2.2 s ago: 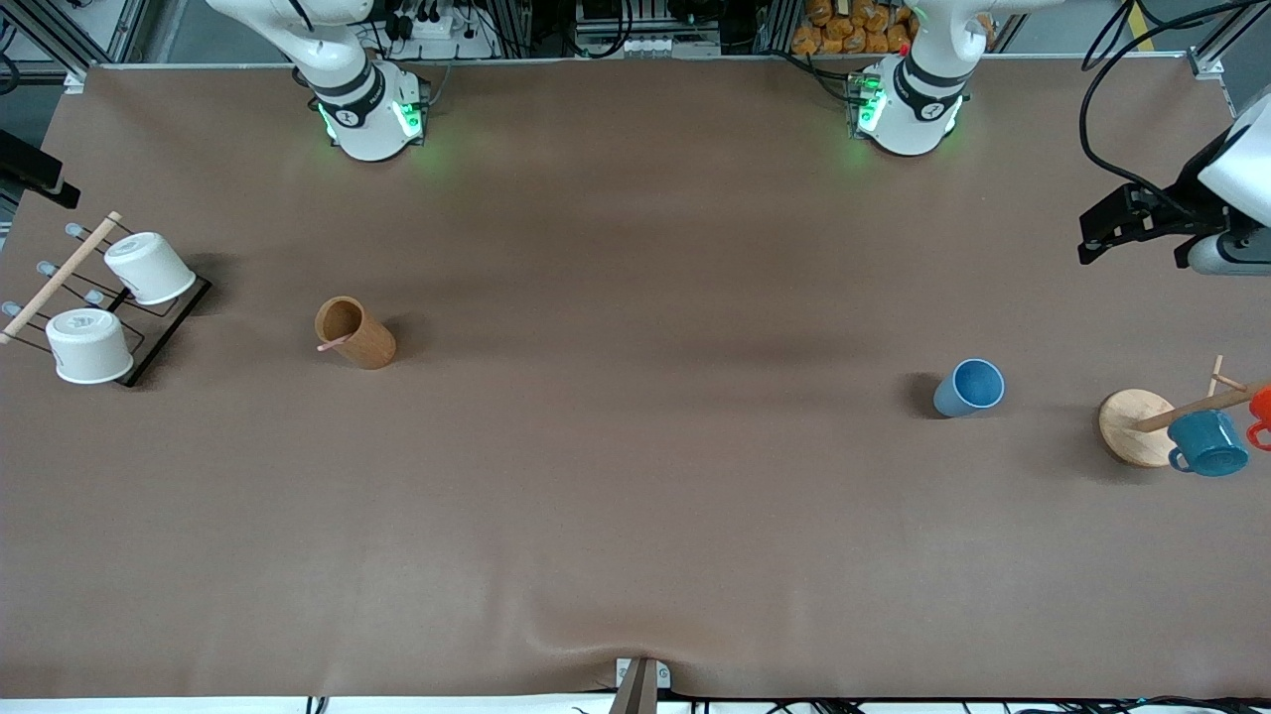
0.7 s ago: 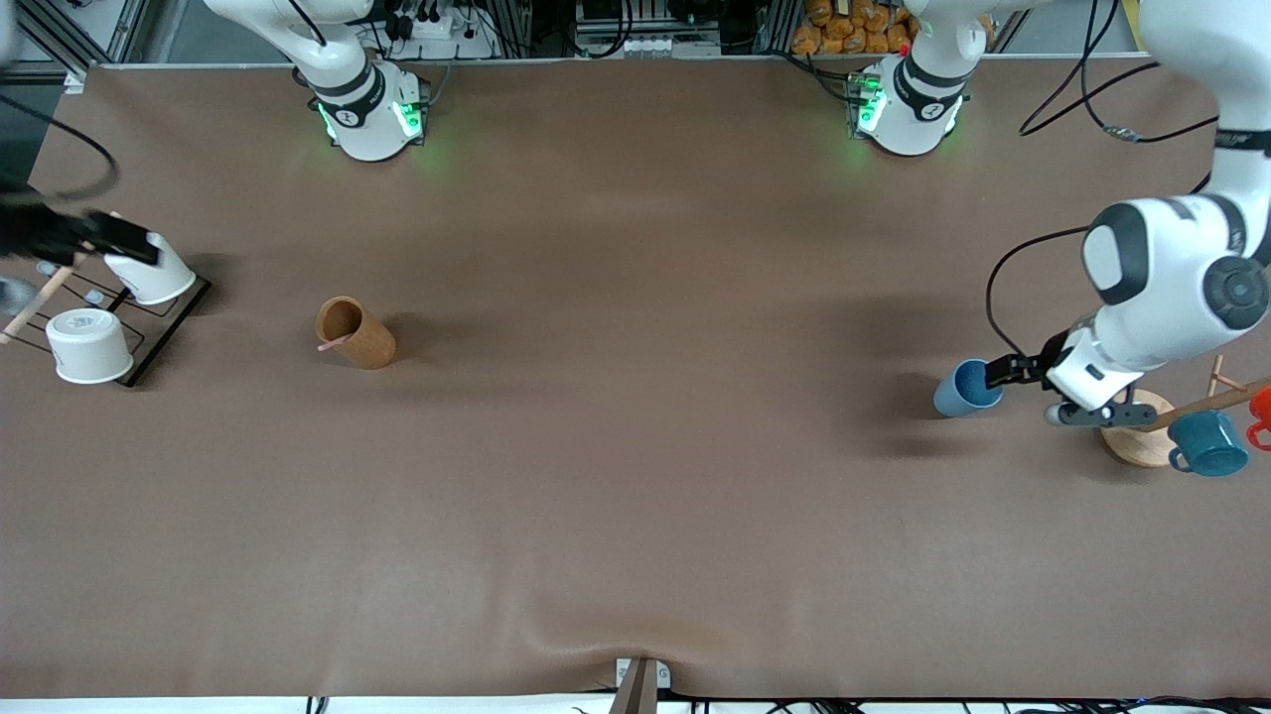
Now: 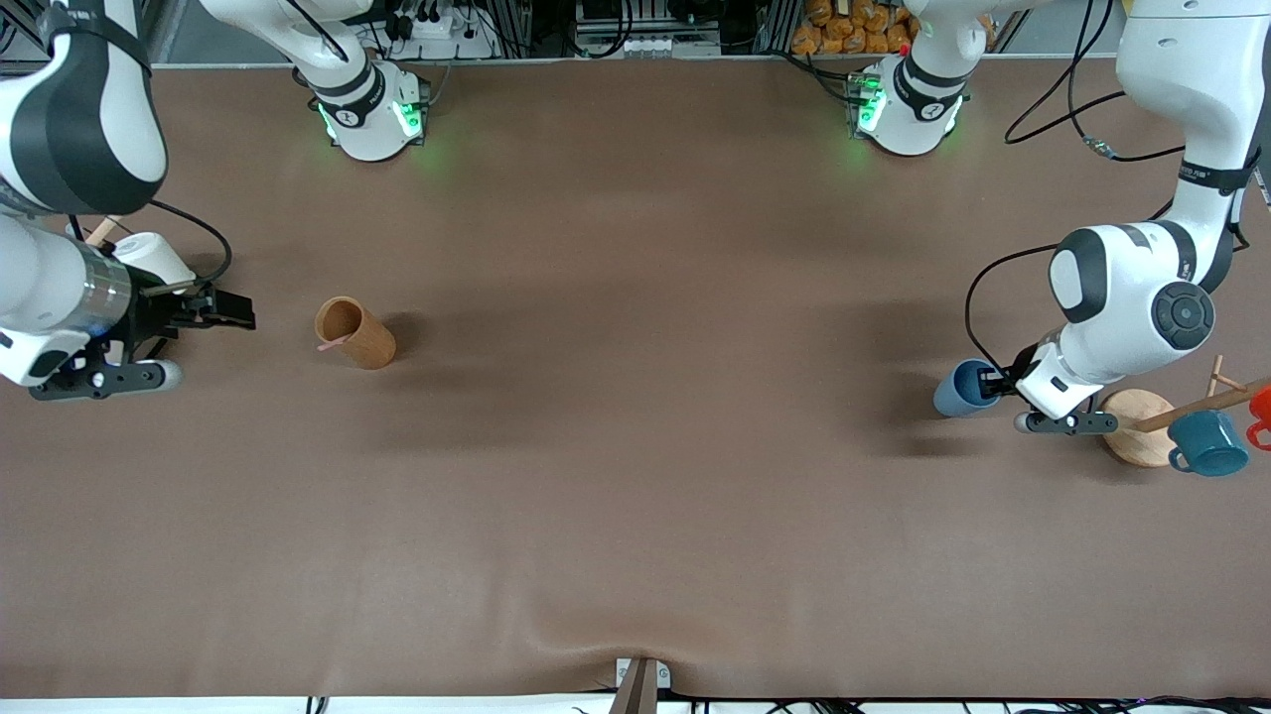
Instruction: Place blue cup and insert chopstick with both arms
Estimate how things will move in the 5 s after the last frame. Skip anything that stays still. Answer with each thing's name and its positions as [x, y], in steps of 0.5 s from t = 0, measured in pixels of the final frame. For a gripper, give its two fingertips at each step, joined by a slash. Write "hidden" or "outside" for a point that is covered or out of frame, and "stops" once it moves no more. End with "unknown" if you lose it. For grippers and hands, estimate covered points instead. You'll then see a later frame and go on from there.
blue cup: [967, 389] [873, 370] [780, 351] [693, 335] [653, 331] stops
pink chopstick: [342, 341] [342, 341] [342, 341] [342, 341] [343, 340] [348, 337] [356, 335] [364, 332] [468, 343] [594, 304] [631, 300]
robot's left gripper: [983, 394]/[995, 394] [953, 397]/[956, 397] [831, 364]/[834, 364] [703, 323]/[706, 322] [647, 322]/[661, 316] [641, 340]/[681, 320] [707, 355]/[759, 323] [843, 357]/[905, 327] [991, 311]/[1068, 296] [1102, 274]/[1186, 269] [1103, 266]/[1188, 263]
robot's right gripper: [178, 330]/[250, 321] [248, 370]/[313, 359] [286, 360]/[345, 349] [292, 352]/[350, 342] [318, 344]/[335, 341] [321, 339]/[327, 338] [294, 322]/[300, 321] [306, 312]/[313, 310] [443, 321]/[449, 318] [596, 267]/[603, 264] [631, 271]/[637, 269]

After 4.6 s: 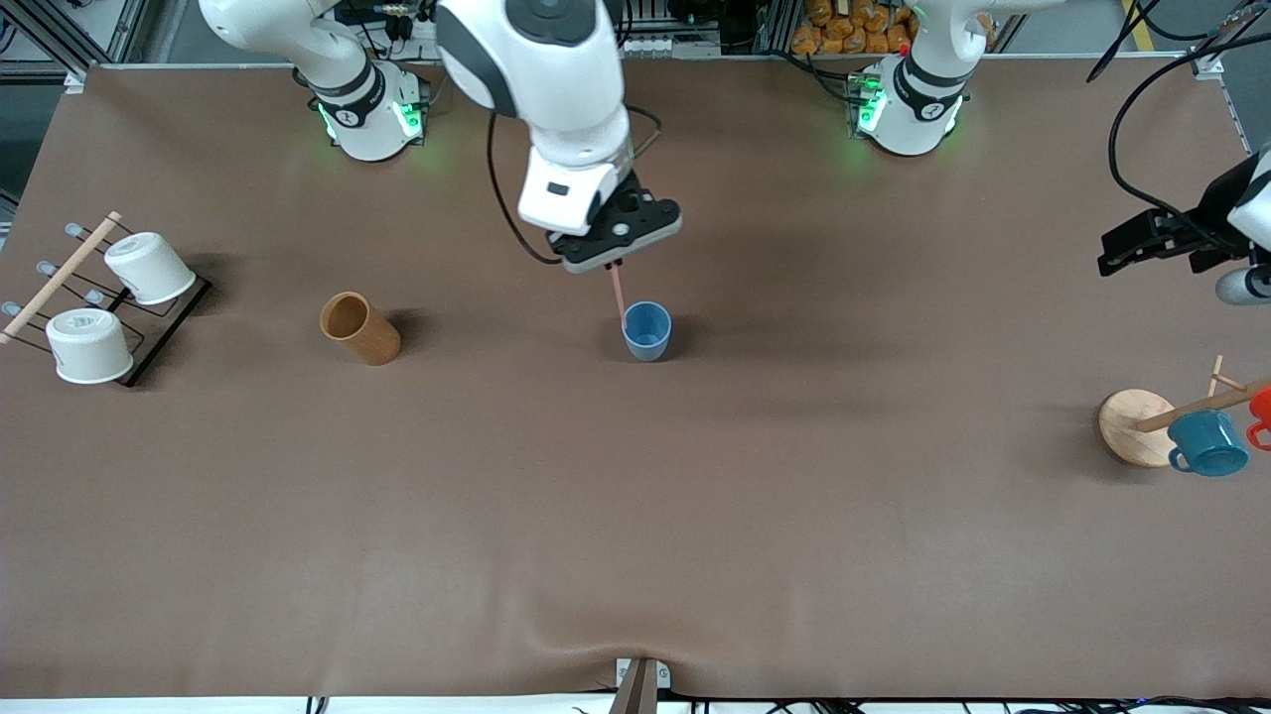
pink chopstick: [620, 294] [634, 302] [643, 313] [645, 322] [645, 328] [644, 332] [640, 339] stops
robot's left gripper: [1105, 268]/[1190, 264] [1100, 267]/[1185, 264] [1092, 270]/[1176, 267] [1082, 272]/[1165, 271] [1076, 279]/[1160, 278] [1073, 283]/[1156, 282] [1073, 284]/[1156, 283] [1078, 281]/[1161, 280] [1092, 253]/[1178, 250] [1086, 255]/[1170, 252] [1096, 258]/[1182, 255]
robot's right gripper: [609, 263]/[615, 260] [632, 273]/[638, 270] [635, 278]/[640, 276] [641, 296]/[646, 294] [639, 303]/[644, 301] [624, 310]/[667, 294] [614, 292]/[674, 270] [513, 293]/[584, 276] [326, 329]/[403, 312] [124, 270]/[205, 263] [57, 234]/[140, 226]

